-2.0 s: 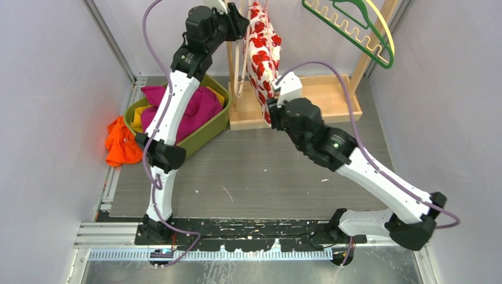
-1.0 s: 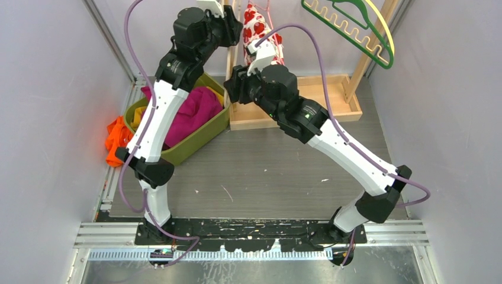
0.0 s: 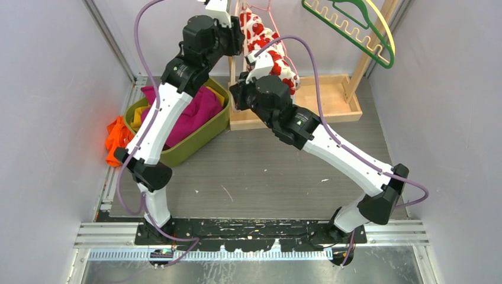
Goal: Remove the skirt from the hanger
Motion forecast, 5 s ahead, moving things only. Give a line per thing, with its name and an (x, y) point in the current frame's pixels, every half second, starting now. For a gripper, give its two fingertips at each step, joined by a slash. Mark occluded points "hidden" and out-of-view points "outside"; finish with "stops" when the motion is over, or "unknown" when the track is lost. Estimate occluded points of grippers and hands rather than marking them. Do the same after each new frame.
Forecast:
beige hanger: (238, 43) (238, 48) (240, 56) (240, 59) (244, 75) (252, 109) (253, 124) (252, 118) stops
robot's left gripper: (234, 33)/(245, 35) (220, 48)/(233, 50) (208, 55)/(227, 60) (182, 66)/(202, 71) (187, 88)/(207, 91) (202, 95)/(220, 98) (192, 94)/(212, 97) (188, 96)/(208, 99) (182, 99)/(203, 102) stops
robot's right gripper: (232, 87)/(233, 87) (235, 93)/(235, 93) (240, 86)/(240, 86) (243, 82)/(243, 82) (256, 63)/(256, 63) (249, 83)/(251, 82) (246, 129)/(259, 125) (250, 139)/(262, 135) (259, 138)/(269, 132) (257, 130)/(269, 125) (255, 139)/(266, 132)

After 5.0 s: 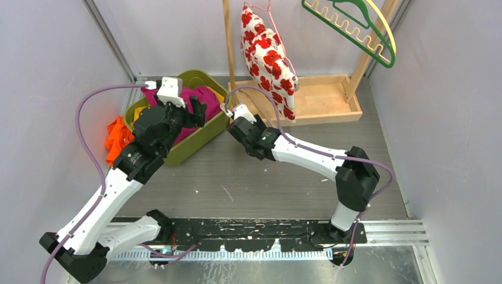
beige hanger: (253, 116) (253, 116) (257, 119) (267, 104) (298, 82) (321, 63) (307, 47) (307, 33) (311, 28) (302, 27) (293, 27)
robot's left gripper: (185, 100)/(206, 103) (187, 100)/(207, 103) (187, 100)/(207, 103) (189, 100)/(208, 103) (196, 102)/(213, 105) (197, 102)/(214, 105) (192, 100)/(210, 104) stops
robot's right gripper: (255, 138)/(266, 132) (261, 131)/(271, 126) (263, 131)/(264, 130) (274, 116)/(276, 116) (320, 112)/(322, 111) (325, 96)/(327, 96) (320, 68)/(322, 68) (310, 42)/(311, 42) (312, 35)/(314, 35) (306, 35)/(307, 35) (304, 34)/(305, 35)

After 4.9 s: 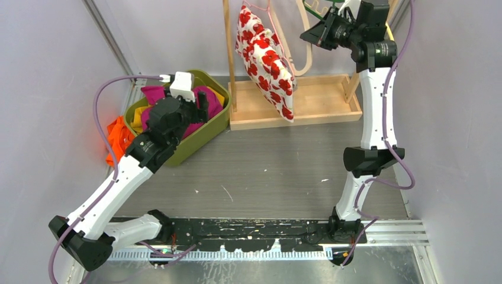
white skirt with red flowers: (266, 63) (264, 63) (265, 63) (266, 63) (267, 62) (267, 62) (267, 62) (267, 62) (266, 62) (261, 58) (257, 53)
pink wire hanger: (268, 35) (268, 35) (268, 35) (269, 35) (270, 35) (270, 35) (270, 35) (270, 35) (269, 35) (265, 31) (262, 26)
beige hanger: (292, 27) (296, 24) (293, 25) (299, 26) (311, 27) stops
robot's left gripper: (189, 98)/(207, 101) (187, 98)/(205, 100) (184, 97)/(203, 99) (184, 98)/(203, 100) (185, 99)/(204, 101) (183, 99)/(207, 102) (179, 102)/(207, 105) stops
robot's right gripper: (302, 36)/(303, 37) (306, 31)/(307, 31) (302, 36)/(303, 36) (298, 40)/(304, 42) (310, 47)/(325, 48) (333, 26)/(353, 24) (262, 47)/(278, 41) (260, 31)/(280, 24) (252, 31)/(276, 23) (253, 21)/(272, 15) (264, 22)/(264, 22)

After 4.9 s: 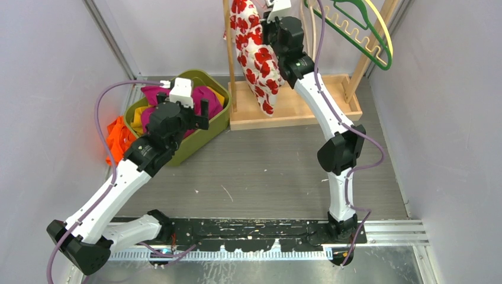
white skirt with red flowers: (256, 53) (265, 48) (270, 76) (266, 109) (281, 122) (279, 135) (287, 128) (286, 132) (284, 131) (280, 135) (246, 132)
pink wire hanger: (260, 27) (269, 23) (277, 47) (281, 81) (286, 95) (287, 104) (291, 99) (291, 100) (289, 100) (286, 99) (271, 88)
robot's left gripper: (179, 104)/(207, 109) (176, 105)/(204, 109) (174, 106)/(202, 110) (194, 104)/(219, 109) (197, 84)/(222, 88) (213, 78)/(234, 82) (221, 74)/(239, 77) (240, 74)/(251, 82) (242, 81)/(248, 87) (242, 96)/(242, 96) (207, 91)/(207, 92)
robot's right gripper: (263, 22)/(264, 22) (269, 12)/(270, 12) (275, 44)/(275, 43) (276, 83)/(277, 83) (287, 93)/(288, 92) (285, 100)/(286, 100) (291, 98)/(292, 98) (292, 100)/(293, 99) (290, 99)/(291, 99) (287, 96)/(288, 96) (275, 86)/(276, 85)

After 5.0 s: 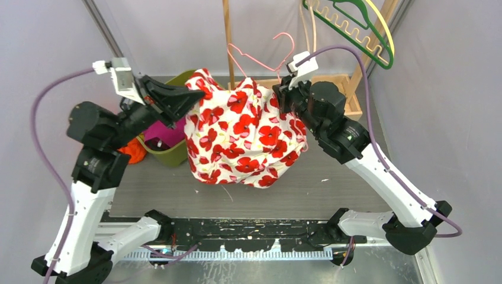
white skirt with red flowers: (243, 132) (202, 110) (182, 84) (182, 105) (140, 72) (167, 96) (180, 98) (187, 101) stops
pink wire hanger: (270, 87) (277, 89) (276, 90) (275, 93) (274, 93) (274, 95) (277, 96) (279, 104) (281, 123) (272, 178) (271, 181)
robot's left gripper: (205, 88)/(205, 89) (180, 35)/(181, 35) (164, 19)/(165, 19) (139, 52)/(139, 52) (108, 7)/(109, 7) (159, 66)/(160, 66) (196, 97)/(197, 97) (204, 116)/(205, 116) (178, 100)/(199, 95) (175, 100)/(197, 97) (189, 118)/(211, 117)
robot's right gripper: (275, 86)/(276, 85) (281, 82)/(282, 82) (280, 85)/(281, 84) (279, 86)/(280, 86) (278, 87)/(278, 87) (277, 89)/(278, 89) (279, 91)/(280, 91) (285, 90)/(286, 89) (275, 79)/(278, 78) (273, 81)/(278, 80) (274, 139)/(281, 135)

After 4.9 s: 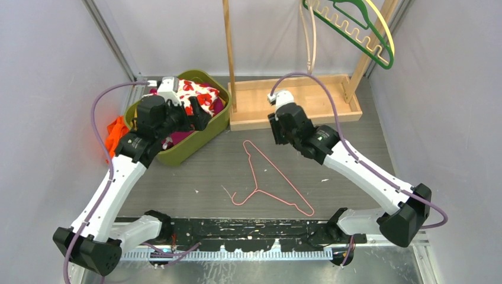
pink wire hanger: (271, 181) (271, 181) (271, 182) (270, 185) (270, 189) (268, 185) (265, 153) (257, 113) (254, 80) (252, 47) (248, 24)
robot's left gripper: (188, 116)/(210, 115) (193, 121)/(214, 121) (196, 125)/(218, 126) (194, 123)/(215, 124) (191, 123)/(213, 124) (191, 123)/(212, 124) (182, 123)/(204, 124) (174, 125)/(197, 127) stops
robot's right gripper: (275, 132)/(283, 129) (266, 182)/(272, 177) (256, 195)/(263, 189) (255, 198)/(267, 186) (257, 193)/(265, 187) (259, 193)/(259, 193) (258, 142)/(258, 142) (238, 103)/(238, 103) (248, 40)/(248, 40) (243, 23)/(243, 23) outside

